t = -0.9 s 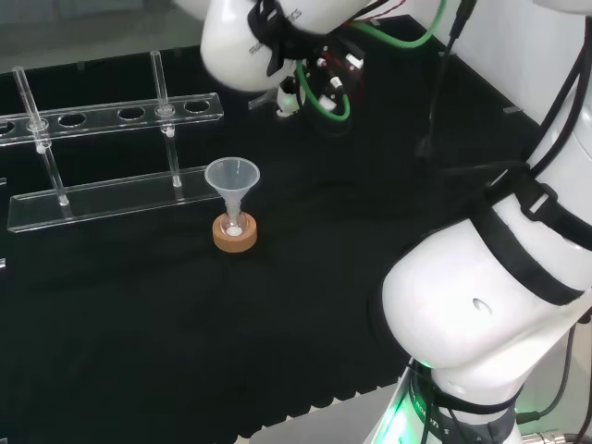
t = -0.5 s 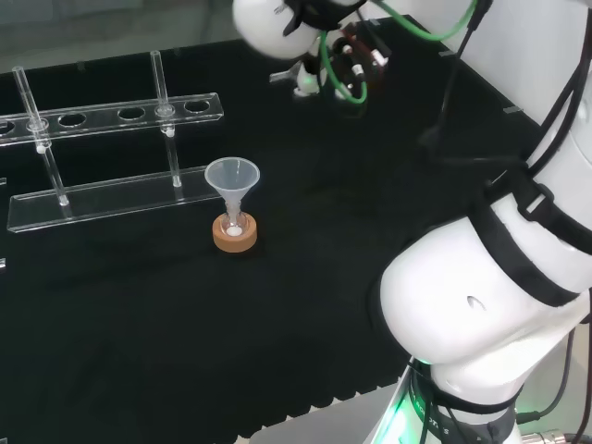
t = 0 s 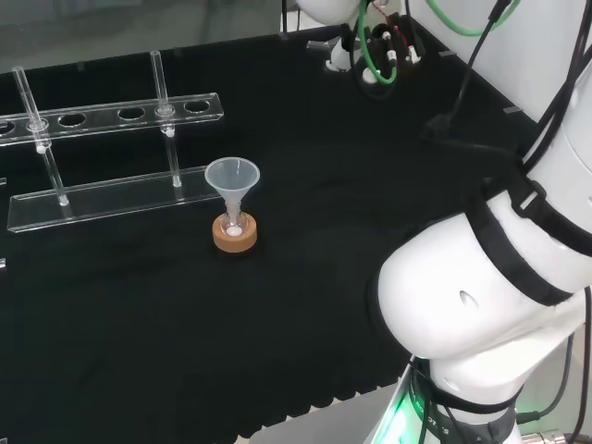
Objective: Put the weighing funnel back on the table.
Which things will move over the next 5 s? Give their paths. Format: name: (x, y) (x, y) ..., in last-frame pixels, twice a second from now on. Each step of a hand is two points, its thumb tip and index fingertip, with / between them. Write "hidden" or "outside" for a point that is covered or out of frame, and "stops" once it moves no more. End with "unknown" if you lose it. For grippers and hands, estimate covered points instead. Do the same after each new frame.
glass weighing funnel: (335, 47) (358, 48) (366, 72) (367, 86) (365, 107) (363, 128) (359, 146) (356, 153) (352, 156) (347, 160) (348, 160)
five-fingered robot hand: (329, 66)/(367, 77) (350, 66)/(390, 80) (357, 89)/(397, 101) (359, 101)/(398, 112) (357, 121)/(393, 132) (355, 142)/(388, 152) (350, 159)/(382, 168) (346, 167)/(378, 175) (341, 169)/(373, 176) (335, 168)/(368, 171) (329, 146)/(370, 148)

